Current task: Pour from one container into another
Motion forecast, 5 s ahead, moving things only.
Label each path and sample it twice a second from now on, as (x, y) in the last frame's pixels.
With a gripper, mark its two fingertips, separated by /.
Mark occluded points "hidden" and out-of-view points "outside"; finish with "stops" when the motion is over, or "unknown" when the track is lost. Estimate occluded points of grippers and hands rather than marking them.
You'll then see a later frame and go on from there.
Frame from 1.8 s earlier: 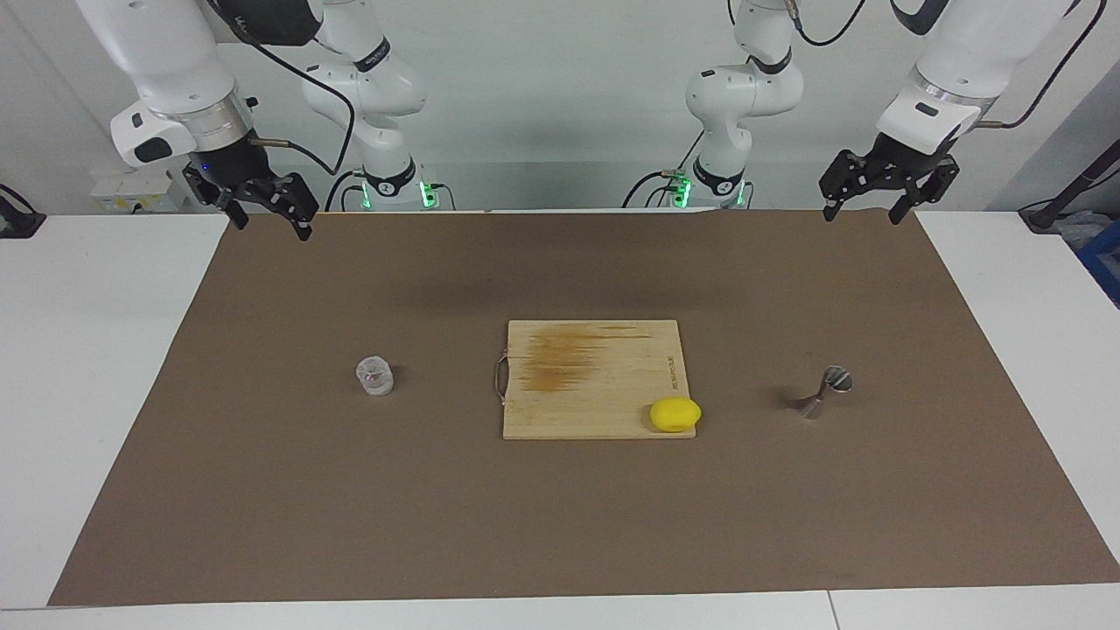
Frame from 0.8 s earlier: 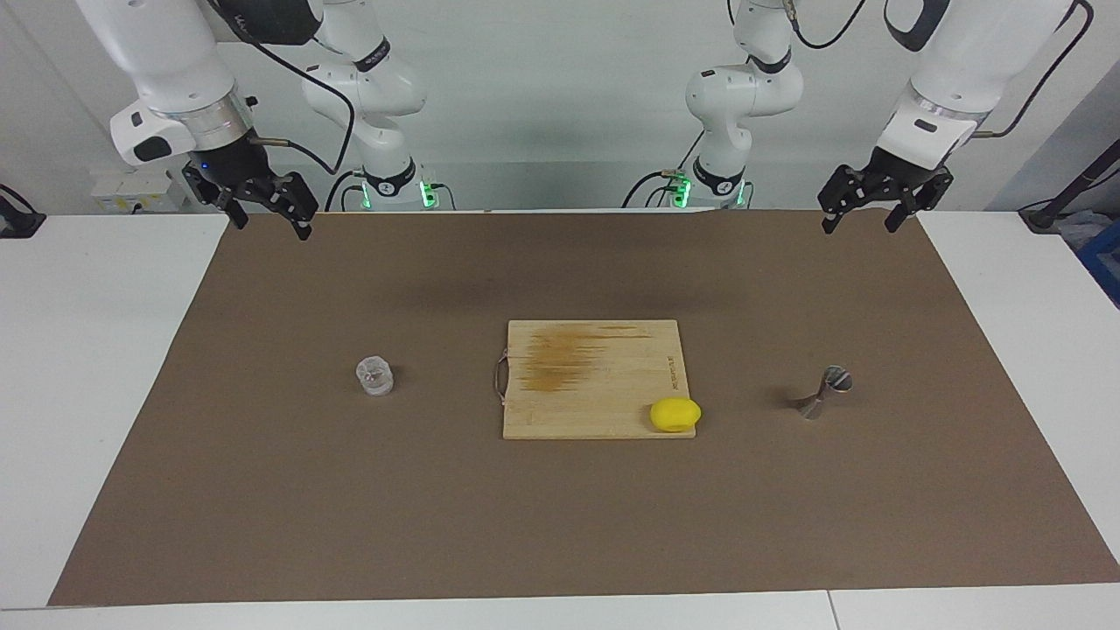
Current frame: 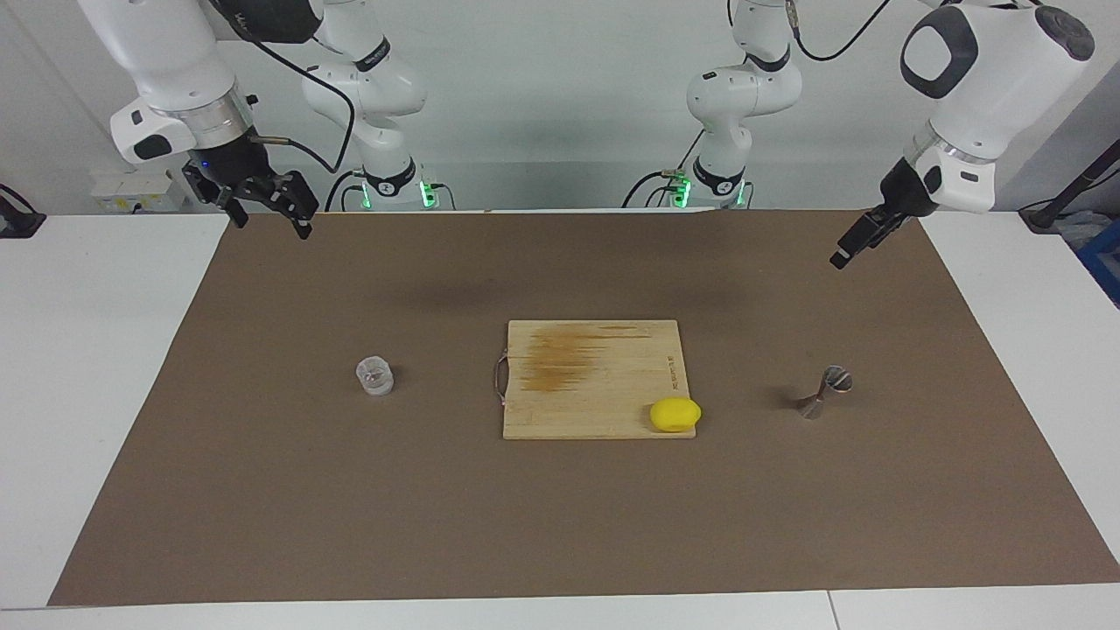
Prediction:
robot's left gripper: (842, 270)/(868, 248) (897, 341)/(869, 303) (893, 352)/(842, 323) (881, 360)/(830, 338) (864, 369)/(814, 351) (865, 381)/(815, 365) (867, 387)/(818, 372) (867, 389)/(821, 376) (860, 391)/(820, 379) (853, 392)/(824, 383) (848, 395)/(818, 385)

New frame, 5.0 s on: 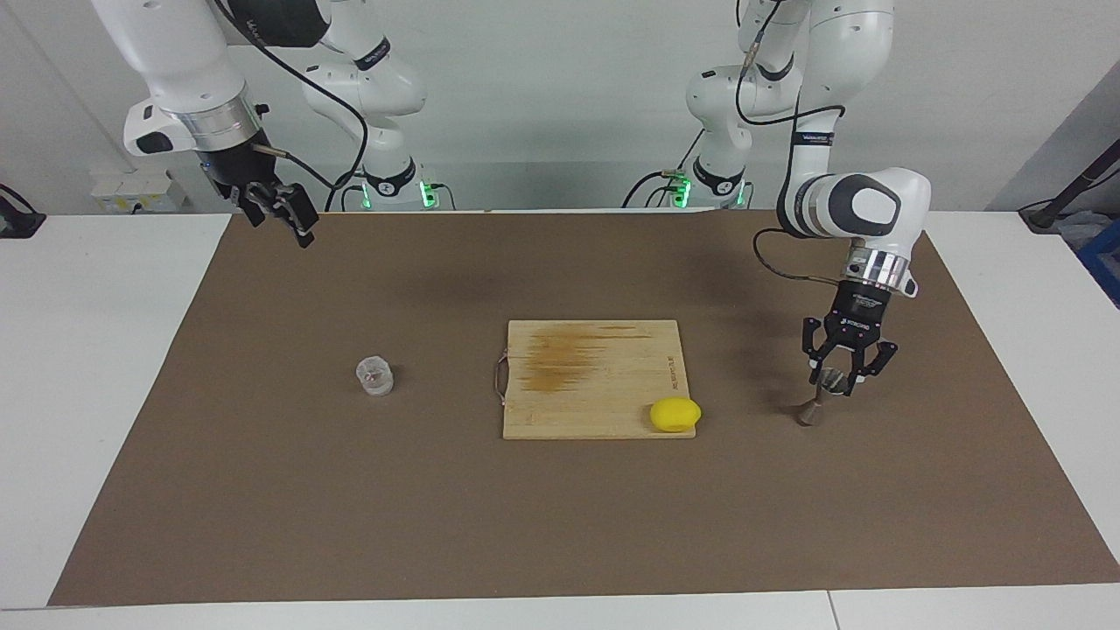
metal jigger: (819, 397) (790, 396) (749, 377) (686, 362) (608, 355) (573, 356) (556, 359) (548, 360) stops
robot's left gripper: (849, 395)/(819, 385) (818, 397)/(789, 381) (774, 381)/(750, 359) (701, 354)/(684, 330) (611, 351)/(594, 329) (583, 357)/(565, 336) (566, 360)/(548, 340) (556, 364)/(540, 344) (554, 363)/(537, 344) (556, 361)/(526, 326) (563, 350)/(531, 315)
robot's right gripper: (259, 223)/(306, 242) (269, 230)/(294, 260) (279, 280)/(285, 319) (305, 328)/(303, 371) (332, 356)/(326, 400) (345, 368)/(341, 410) (362, 365)/(362, 405) (368, 360)/(370, 400) (374, 358)/(376, 399) stops

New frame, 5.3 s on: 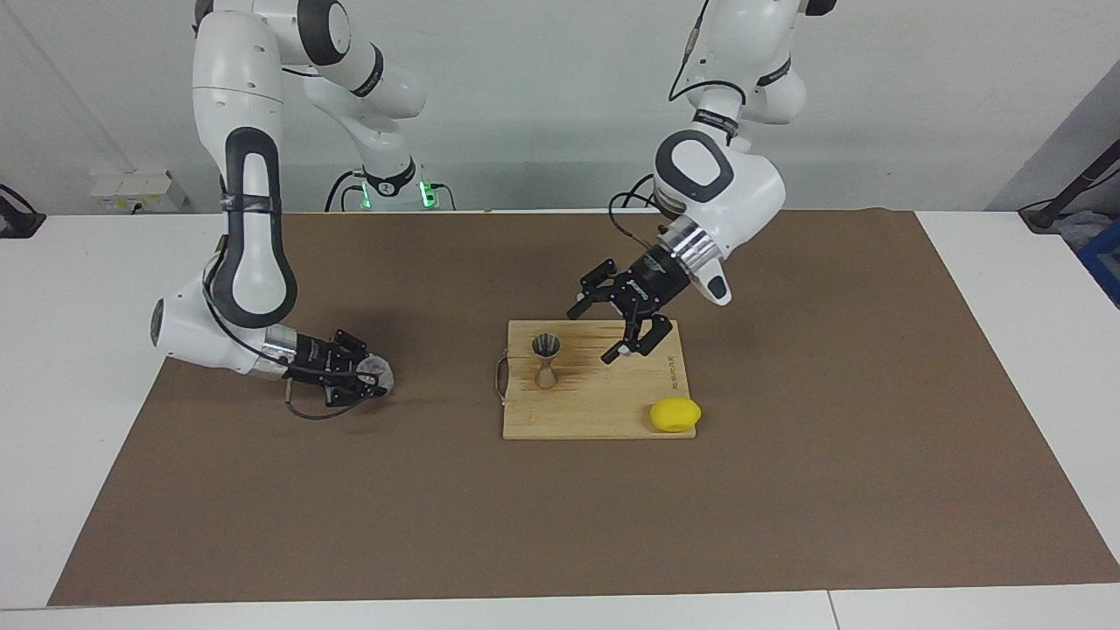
small clear cup: (375, 374) (386, 378) (426, 374) (460, 369) (491, 357) (503, 352) (508, 353) (510, 353) stops
robot's left gripper: (604, 359)/(571, 320) (675, 355)/(655, 311) (735, 363)/(728, 323) (764, 365)/(783, 333) (797, 345)/(848, 334) (816, 301)/(876, 300) (823, 241)/(884, 241) (817, 238)/(876, 238) (815, 234)/(872, 234) (815, 234)/(872, 234) (818, 216)/(875, 216)
robot's right gripper: (384, 366)/(384, 394) (392, 372)/(390, 396) (437, 369)/(435, 395) (467, 365)/(466, 390) (488, 356)/(492, 380) (500, 350)/(506, 373) (510, 346)/(516, 369) (510, 346)/(519, 368) stops

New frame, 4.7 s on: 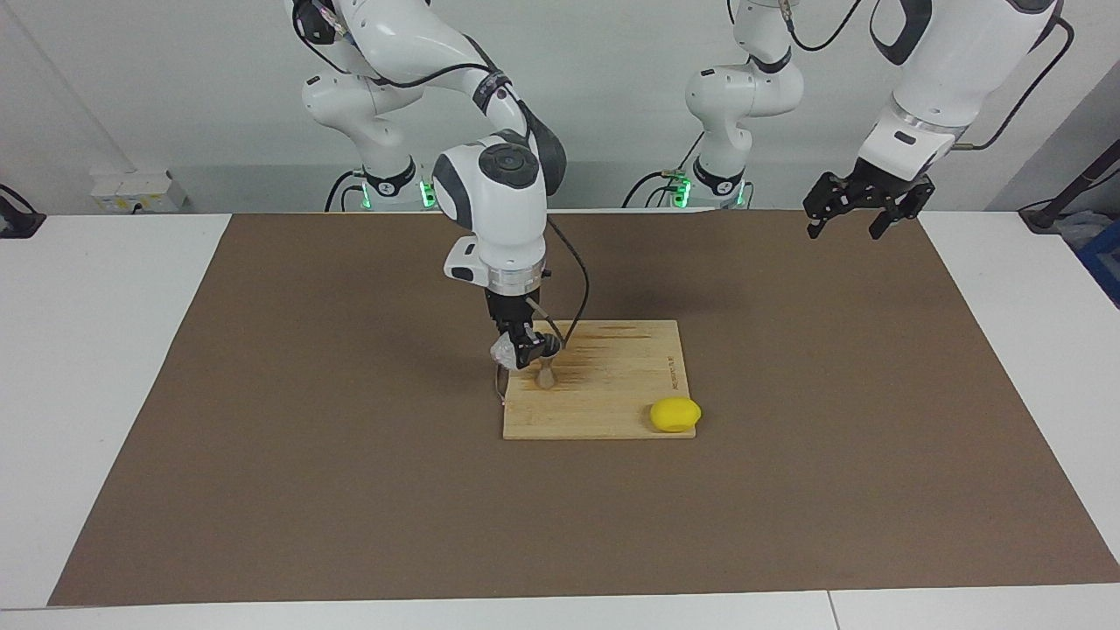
small clear cup: (511, 350) (518, 348) (515, 350) (513, 345) (516, 346) (520, 347) (521, 348) (514, 352) (498, 359) (454, 368) (404, 373)
robot's left gripper: (816, 233)/(874, 233) (817, 205)/(876, 206) stops
robot's right gripper: (508, 345)/(522, 365) (515, 345)/(530, 363) (509, 347)/(526, 365) (509, 343)/(526, 362) (509, 344)/(526, 363) (516, 343)/(532, 363) (522, 341)/(538, 361) (512, 346)/(525, 367) (496, 353)/(505, 376) (440, 370)/(445, 394) (399, 368)/(403, 390)

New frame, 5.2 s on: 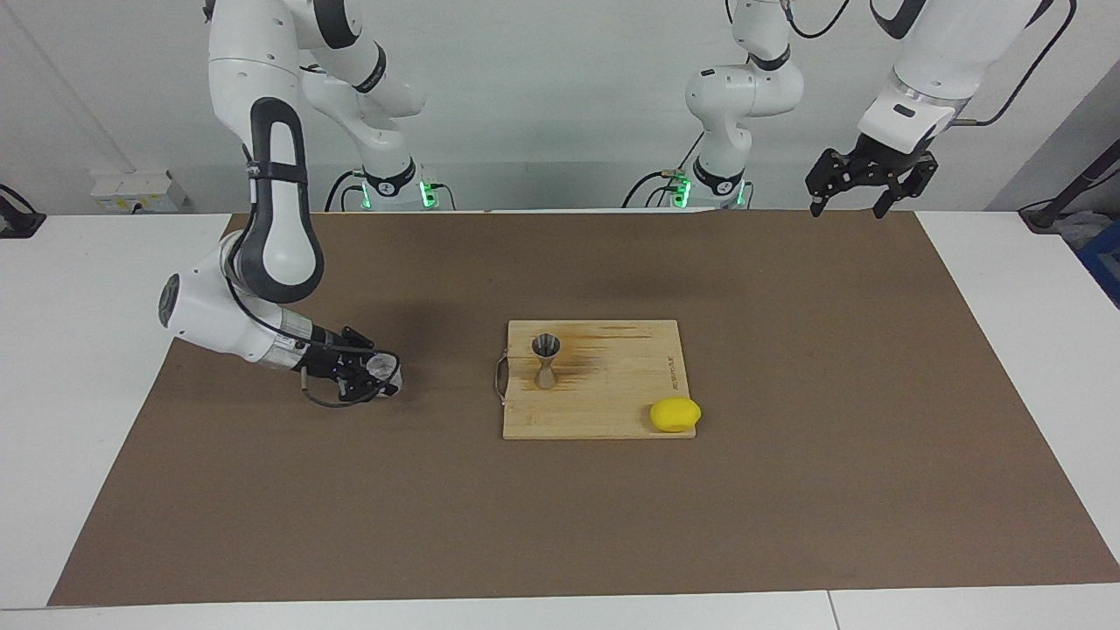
robot's right gripper: (393, 369)/(396, 390) (393, 366)/(393, 387) (391, 360)/(391, 391) (381, 355)/(380, 393) (350, 332)/(361, 365) (357, 314)/(400, 333) (296, 288)/(350, 299) (236, 260)/(296, 271) (221, 256)/(282, 266) (239, 251)/(299, 260) (244, 247)/(304, 255)

